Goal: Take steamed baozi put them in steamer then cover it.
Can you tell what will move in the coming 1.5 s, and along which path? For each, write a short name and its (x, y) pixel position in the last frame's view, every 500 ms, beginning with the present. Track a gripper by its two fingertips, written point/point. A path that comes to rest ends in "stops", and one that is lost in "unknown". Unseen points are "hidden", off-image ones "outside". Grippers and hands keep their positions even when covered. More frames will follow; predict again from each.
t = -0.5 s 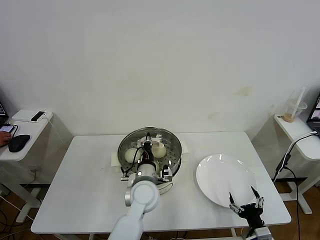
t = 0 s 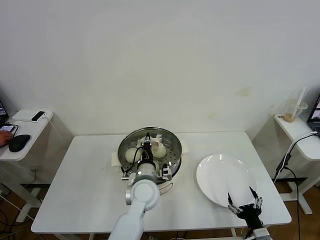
robot's left gripper: (150, 134)/(150, 135) (150, 133)/(151, 136) (150, 130)/(152, 142) (139, 136)/(148, 151)

